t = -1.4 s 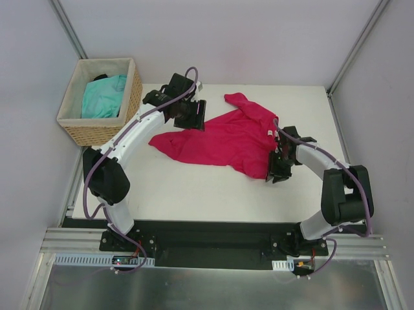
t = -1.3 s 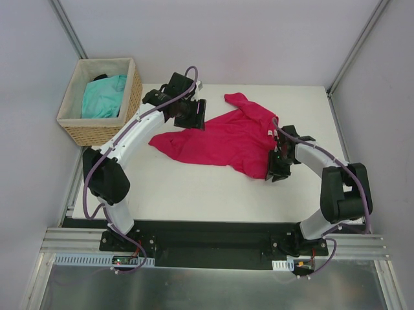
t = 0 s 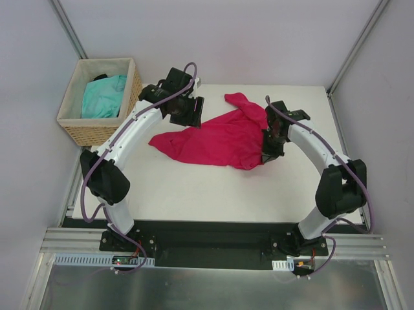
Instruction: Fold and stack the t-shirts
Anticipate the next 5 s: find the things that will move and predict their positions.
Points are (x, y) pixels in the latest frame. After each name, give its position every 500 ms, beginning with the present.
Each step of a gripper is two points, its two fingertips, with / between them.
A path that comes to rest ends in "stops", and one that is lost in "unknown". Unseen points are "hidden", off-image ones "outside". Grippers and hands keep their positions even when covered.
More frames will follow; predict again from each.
robot's right gripper: (263, 162)/(263, 162) (264, 157)/(264, 157) (262, 158)/(262, 158) (248, 151)/(248, 151) (248, 144)/(256, 146) (251, 149)/(258, 150) (250, 164)/(255, 165) (246, 162)/(249, 162) (242, 139)/(242, 139) (223, 139)/(223, 139) (220, 135)/(225, 136)

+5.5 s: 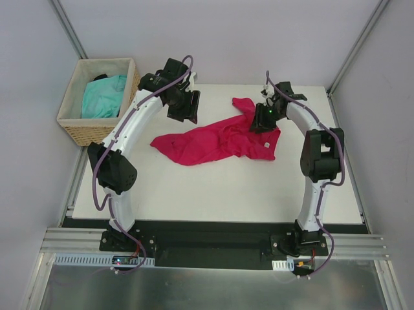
red t-shirt: (224, 138) (224, 138) (224, 138) (224, 138) (226, 136) (233, 134) stops
robot's left gripper: (184, 120)/(196, 122) (183, 120)/(195, 122) (182, 119)/(194, 120) (179, 119)/(192, 119) (164, 142)/(177, 142) (159, 151)/(171, 151) (165, 162)/(176, 161) (168, 169)/(178, 168) (171, 164)/(181, 163) (171, 160)/(182, 159) (167, 163)/(179, 162)
robot's right gripper: (250, 132)/(255, 133) (245, 135)/(249, 136) (251, 138)/(255, 138) (250, 140)/(253, 140) (260, 134)/(260, 134) (287, 114)/(287, 114) (285, 116)/(285, 116) stops

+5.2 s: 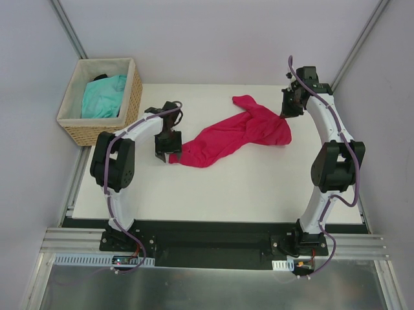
red t-shirt: (235, 132) (235, 132) (235, 132) (231, 124) (222, 119) (216, 133) (210, 146) (223, 132) (230, 105) (236, 87) (229, 118)
robot's left gripper: (166, 161)/(178, 160) (168, 159)/(180, 158) (172, 158)/(177, 158) (173, 139)/(174, 139) (134, 76)/(135, 76) (103, 105)/(104, 104) (90, 102)/(91, 102) (124, 97)/(125, 97) (136, 63)/(137, 63) (137, 43)/(138, 43) (141, 95)/(141, 95)
robot's right gripper: (282, 117)/(282, 117) (283, 115)/(283, 115) (283, 114)/(283, 114) (286, 110)/(286, 110) (320, 65)/(320, 65) (344, 84)/(344, 84) (358, 99)/(358, 99) (328, 80)/(328, 80) (314, 49)/(314, 49) (322, 29)/(322, 29) (288, 104)/(288, 104)

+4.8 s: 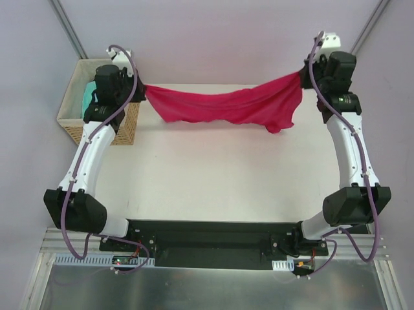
red t-shirt: (237, 106) (216, 137) (215, 148) (218, 154) (217, 159) stops
robot's left gripper: (143, 86)/(144, 86) (144, 121)/(144, 121) (148, 157)/(148, 157) (145, 176)/(146, 175) (137, 192)/(149, 189) (139, 149)/(150, 145) (150, 128)/(159, 126) (152, 125)/(161, 122) (155, 126)/(164, 123) (156, 123)/(165, 120) (155, 120)/(164, 116)
robot's right gripper: (301, 71)/(301, 71) (278, 128)/(278, 128) (270, 166)/(270, 166) (275, 190)/(275, 190) (275, 197)/(281, 198) (277, 149)/(291, 153) (262, 130)/(274, 133) (258, 129)/(268, 131) (252, 124)/(260, 125) (258, 128)/(266, 129) (260, 130)/(260, 130)

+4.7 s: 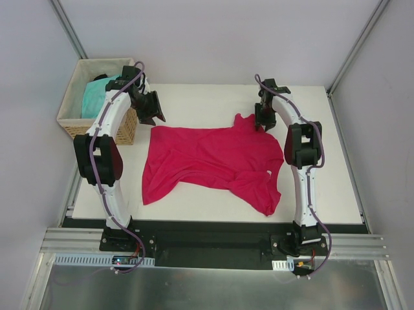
red t-shirt: (217, 160) (220, 156) (223, 152) (225, 150) (225, 150) (225, 150) (224, 149) (223, 146) stops
robot's left gripper: (156, 123)/(164, 120) (155, 119)/(163, 115) (154, 117)/(163, 113) (156, 111)/(165, 106) (153, 131)/(162, 128) (157, 123)/(166, 121) (156, 127)/(163, 126) (160, 118)/(160, 118) (156, 114)/(168, 109) (151, 109)/(163, 104) (153, 108)/(165, 103)
robot's right gripper: (258, 130)/(265, 130) (263, 129)/(263, 129) (265, 108)/(265, 108) (258, 112)/(271, 114) (263, 99)/(277, 103) (261, 120)/(273, 123) (260, 118)/(272, 121) (261, 116)/(272, 119) (261, 117)/(272, 119) (261, 167)/(270, 169) (261, 170)/(270, 173)

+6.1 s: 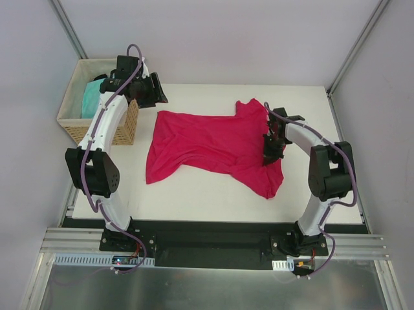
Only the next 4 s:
red t-shirt: (222, 145) (222, 145) (222, 147) (224, 155) (224, 155) (224, 155) (224, 155) (226, 154) (235, 149)
robot's left gripper: (156, 104)/(167, 100) (156, 101)/(167, 98) (156, 102)/(167, 99) (162, 116)/(173, 113) (161, 117)/(170, 114) (171, 145)/(172, 145) (173, 135)/(173, 135) (172, 122)/(173, 122) (171, 120)/(172, 120)
robot's right gripper: (263, 165)/(263, 165) (254, 180)/(254, 180) (252, 197)/(252, 197) (249, 214)/(260, 214) (257, 181)/(270, 181) (258, 168)/(258, 168) (264, 177)/(264, 177) (270, 173)/(270, 173) (277, 162)/(277, 162)

